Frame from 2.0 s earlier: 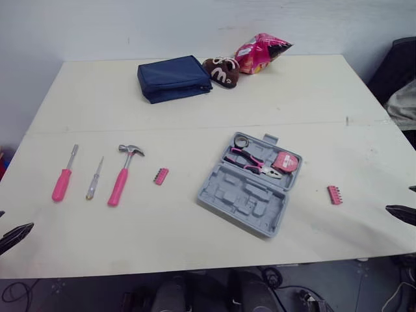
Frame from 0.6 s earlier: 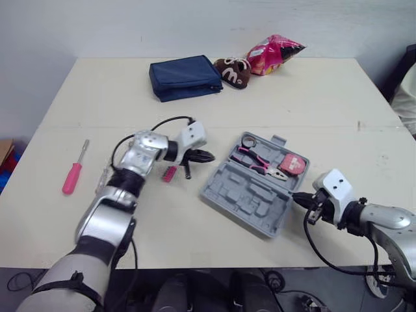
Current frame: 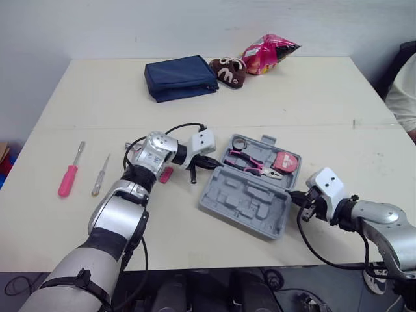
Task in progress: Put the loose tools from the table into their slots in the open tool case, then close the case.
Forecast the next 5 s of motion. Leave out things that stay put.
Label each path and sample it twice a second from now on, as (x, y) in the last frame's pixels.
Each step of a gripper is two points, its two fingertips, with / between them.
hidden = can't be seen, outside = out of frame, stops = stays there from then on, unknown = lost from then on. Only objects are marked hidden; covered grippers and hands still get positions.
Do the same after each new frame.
gray tool case: (251, 186) (240, 196) (239, 198) (241, 198) stops
clear tester screwdriver: (101, 175) (98, 177) (98, 177) (102, 175) (102, 175) (101, 175) (107, 175) (130, 171) (154, 167) (180, 169) (215, 188)
pink bit holder: hidden hidden hidden (339, 198) (339, 198) (339, 198) (340, 199) (343, 200) (345, 202) (347, 203) hidden
left gripper: (221, 164)/(222, 166) (204, 188)/(204, 190) (190, 193)/(192, 197) (83, 206)/(105, 218) (69, 198)/(94, 206) (55, 190)/(83, 195) (56, 183)/(84, 185) (99, 176)/(118, 179) (142, 168)/(151, 173) (182, 168)/(183, 173) (210, 185)/(211, 191)
right gripper: (287, 192)/(287, 194) (273, 189)/(274, 191) (281, 189)/(280, 193) (352, 183)/(335, 206) (317, 170)/(306, 198) (282, 157)/(276, 190) (259, 149)/(256, 187) (265, 158)/(263, 195) (272, 168)/(269, 203) (279, 178)/(275, 212) (287, 191)/(281, 223)

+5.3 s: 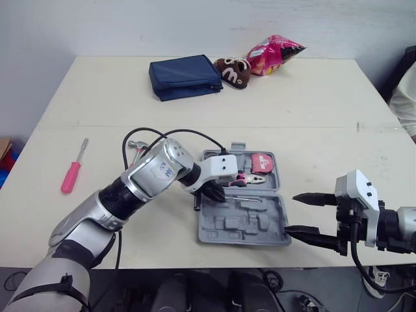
left gripper: (225, 194)/(226, 201) (228, 192)/(228, 199) (226, 192)/(227, 202) (228, 188)/(228, 196) (229, 186)/(229, 189) (229, 191)/(230, 194) (231, 192)/(231, 195) (204, 177)/(211, 186) (98, 179)/(121, 194) (12, 212)/(45, 219) (43, 196)/(74, 203)
right gripper: (292, 198)/(283, 229) (291, 190)/(281, 221) (290, 188)/(279, 219) (286, 188)/(275, 219) (281, 188)/(270, 217) (281, 188)/(270, 216) (282, 188)/(271, 216) (296, 186)/(284, 213) (347, 187)/(330, 208) (375, 188)/(356, 206) (330, 177)/(317, 202)

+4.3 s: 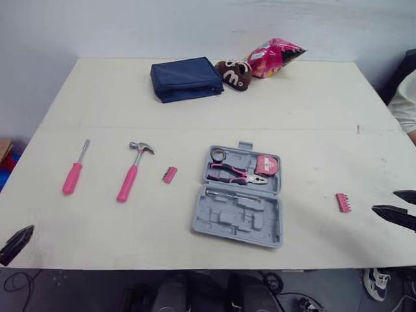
pink-handled hammer: (133, 170) (131, 171) (129, 172) (127, 174) (131, 161) (134, 149) (191, 172) (233, 197) (241, 207) stops
left gripper: (0, 218)/(34, 226) (31, 202)/(62, 209) (61, 187)/(91, 193) (92, 171)/(119, 177) (107, 161)/(127, 167) (123, 151)/(135, 157) (178, 169)/(182, 179) (218, 189)/(219, 202) (227, 198)/(229, 211) (232, 198)/(232, 214) (237, 199)/(236, 208)
right gripper: (393, 192)/(371, 208) (348, 181)/(332, 204) (303, 170)/(293, 200) (258, 159)/(254, 196) (259, 164)/(255, 199) (261, 170)/(256, 203) (278, 194)/(273, 228) (291, 213)/(284, 247) (295, 217)/(285, 249) (295, 213)/(285, 245) (297, 210)/(286, 241)

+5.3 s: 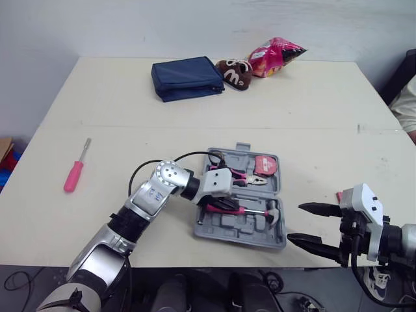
pink bit holder: hidden hidden hidden hidden (171, 175) (169, 175) (170, 174) (183, 189) (204, 215) (209, 220) (211, 220)
left gripper: (239, 205)/(239, 208) (242, 210)/(242, 213) (240, 203)/(239, 216) (90, 207)/(104, 216) (24, 201)/(50, 210) (83, 187)/(110, 196) (136, 183)/(157, 183) (174, 191)/(186, 193) (201, 207)/(202, 219) (206, 215)/(205, 225) (208, 216)/(208, 224)
right gripper: (298, 206)/(287, 236) (297, 206)/(285, 236) (299, 207)/(287, 237) (365, 200)/(347, 220) (389, 190)/(369, 207) (341, 180)/(326, 204) (279, 174)/(269, 206) (256, 183)/(250, 219) (259, 201)/(256, 237) (264, 202)/(260, 238) (265, 201)/(260, 237)

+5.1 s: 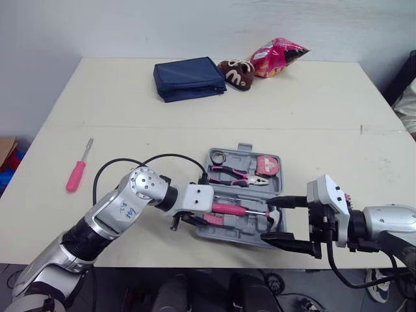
pink bit holder: (346, 203) (344, 202) (342, 201) (341, 201) (345, 203) (343, 201) (342, 200) (337, 197) (283, 209) (244, 226) (242, 222)
left gripper: (209, 216)/(209, 224) (214, 216)/(214, 222) (184, 204)/(191, 213) (147, 190)/(162, 203) (32, 214)/(63, 216) (99, 171)/(121, 190) (216, 141)/(221, 185) (232, 144)/(232, 187) (221, 181)/(213, 223) (209, 203)/(197, 243) (210, 202)/(198, 242)
right gripper: (265, 201)/(260, 237) (265, 204)/(260, 238) (291, 201)/(281, 231) (323, 197)/(306, 222) (384, 198)/(361, 213) (370, 197)/(344, 210) (353, 203)/(325, 209) (343, 200)/(328, 203) (289, 205)/(284, 217) (249, 221)/(248, 234) (247, 216)/(246, 229)

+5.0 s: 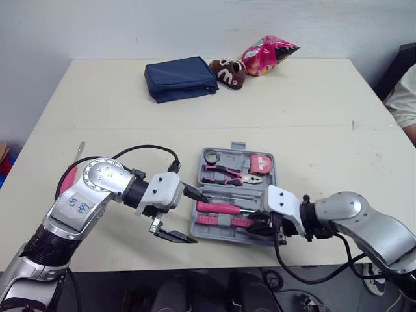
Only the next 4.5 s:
left gripper: (210, 202)/(198, 242) (214, 200)/(203, 240) (215, 200)/(203, 239) (215, 199)/(203, 239) (215, 197)/(204, 237) (193, 189)/(195, 223) (122, 190)/(141, 211) (29, 202)/(63, 205) (34, 188)/(65, 190) (51, 181)/(79, 181)
right gripper: (247, 216)/(246, 229) (246, 216)/(245, 229) (245, 218)/(245, 227) (244, 220)/(244, 224) (240, 220)/(240, 224) (247, 203)/(246, 211) (264, 179)/(261, 197) (281, 158)/(277, 189) (252, 156)/(253, 198) (243, 158)/(246, 200)

